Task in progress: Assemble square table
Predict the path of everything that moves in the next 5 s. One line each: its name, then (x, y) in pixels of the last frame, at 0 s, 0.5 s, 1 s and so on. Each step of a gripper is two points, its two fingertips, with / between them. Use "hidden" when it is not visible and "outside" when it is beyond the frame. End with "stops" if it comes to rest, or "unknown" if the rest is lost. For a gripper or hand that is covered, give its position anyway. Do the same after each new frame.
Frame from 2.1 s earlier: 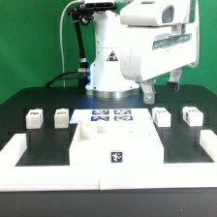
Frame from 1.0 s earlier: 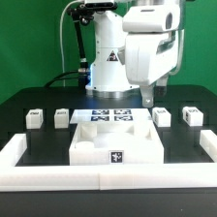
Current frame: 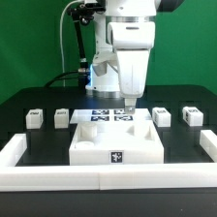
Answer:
white square tabletop: (116, 143) (116, 143) (116, 143) (116, 143) (116, 144) (117, 144) (125, 145) (152, 147) (158, 149) (166, 151) (166, 151)
gripper: (131, 112)/(129, 101) (126, 114)/(124, 103) (116, 126)/(114, 115) (119, 136)/(119, 123) (119, 131)/(119, 128) (118, 130)/(118, 129) (133, 131)/(132, 130) (148, 132)/(147, 131) (152, 135)/(151, 134) (161, 137)/(160, 136) (161, 140)/(158, 133)

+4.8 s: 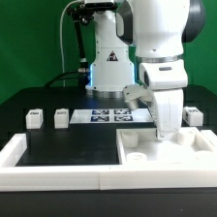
gripper: (161, 138)/(159, 135) (163, 143)/(157, 131) (158, 135)/(156, 124) (165, 113)/(171, 105) (160, 113)/(177, 106) (176, 110)/(203, 106) (179, 111)/(208, 107) (184, 111)/(212, 107) (183, 109)/(211, 106) (183, 106)/(210, 103) (182, 108)/(208, 105)

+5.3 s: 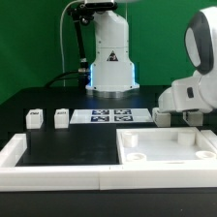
white table leg with tags: (193, 116) (193, 116) (194, 116) (195, 107) (194, 95) (196, 94) (198, 92) (199, 94) (198, 97) (203, 104) (211, 110)
gripper: (182, 111)/(208, 108) (182, 115)/(208, 112) (189, 114)/(201, 113) (190, 114)/(201, 113) (187, 89)/(199, 88) (189, 102)/(202, 99) (190, 85)/(204, 82) (190, 96)/(204, 93) (190, 98)/(204, 95) (194, 102)/(209, 99) (197, 110)/(213, 107)

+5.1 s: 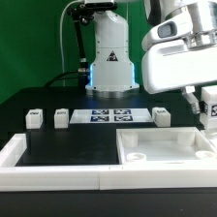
white table leg with tags: (212, 112) (215, 115) (213, 117) (208, 128) (208, 134) stops
gripper: (203, 112)/outside (206, 115)/outside (204, 117)/outside (199, 128)/(215, 125) (198, 134)/(215, 131) (199, 134)/(215, 131) (192, 135)/outside (188, 136)/outside (191, 121)/outside (193, 123)/outside (193, 122)/outside

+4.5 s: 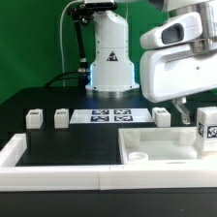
gripper: (193, 123)/outside (193, 122)/outside (192, 124)/outside (198, 123)/(215, 120) (198, 123)/(215, 120) (201, 121)/outside (203, 121)/outside (193, 122)/outside (194, 124)/outside (193, 126)/outside (192, 128)/outside

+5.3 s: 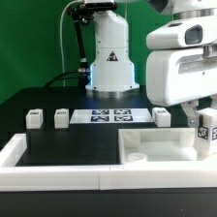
gripper: (197, 126)/(213, 121) (198, 126)/(212, 122) (196, 126)/(215, 123) (201, 124)/outside (193, 123)/outside (190, 125)/outside (196, 131)/outside (198, 132)/outside (206, 130)/outside (199, 130)/(215, 126) (200, 129)/outside

